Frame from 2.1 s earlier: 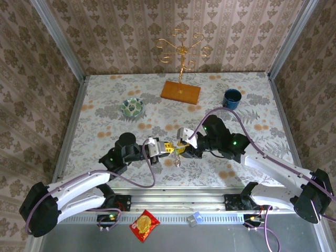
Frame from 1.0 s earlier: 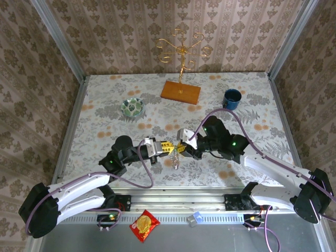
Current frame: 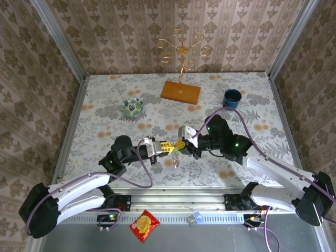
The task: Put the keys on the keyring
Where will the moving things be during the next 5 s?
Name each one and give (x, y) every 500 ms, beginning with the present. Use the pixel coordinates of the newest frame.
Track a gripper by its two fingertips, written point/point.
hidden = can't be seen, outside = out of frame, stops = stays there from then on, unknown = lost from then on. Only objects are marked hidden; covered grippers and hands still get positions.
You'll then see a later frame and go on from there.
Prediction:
robot's right gripper: (175, 147)/(175, 146) (177, 148)/(177, 148) (175, 149)/(175, 149) (173, 150)/(173, 149) (173, 149)/(173, 147) (180, 152)/(182, 143) (178, 151)/(179, 144) (176, 148)/(177, 144) (176, 147)/(176, 147) (176, 148)/(177, 142) (175, 148)/(176, 143)

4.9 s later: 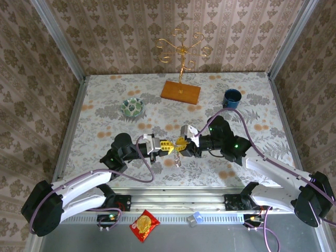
green-headed key: hidden hidden (177, 152) (177, 151) (177, 149) (177, 150) (177, 151) (177, 150) (176, 148) (180, 145) (181, 143)

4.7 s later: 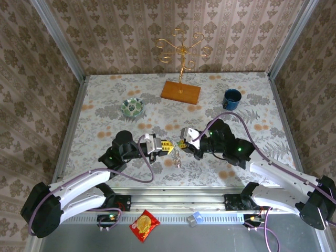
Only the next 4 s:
large flat metal keyring: (177, 155) (181, 153) (153, 160) (141, 164) (149, 163) (151, 162) stops
green-headed key: (179, 145) (178, 145) (150, 152) (141, 155) (154, 154) (158, 151) (162, 149) stops
green-headed key: (181, 144) (181, 142) (155, 145) (149, 148) (165, 150) (171, 152) (178, 154) stops
robot's left gripper: (173, 146)/(173, 146) (167, 137)/(170, 149) (123, 121)/(139, 130) (108, 121)/(126, 125) (114, 122)/(131, 126) (104, 121)/(121, 121) (105, 122)/(121, 123) (103, 124)/(120, 124) (100, 119)/(118, 118)
robot's right gripper: (179, 145)/(179, 144) (181, 141)/(181, 141) (157, 147)/(157, 147) (148, 147)/(148, 147) (172, 154)/(173, 149) (197, 126)/(207, 117) (222, 124)/(235, 122) (225, 116)/(237, 115) (225, 117)/(237, 116)

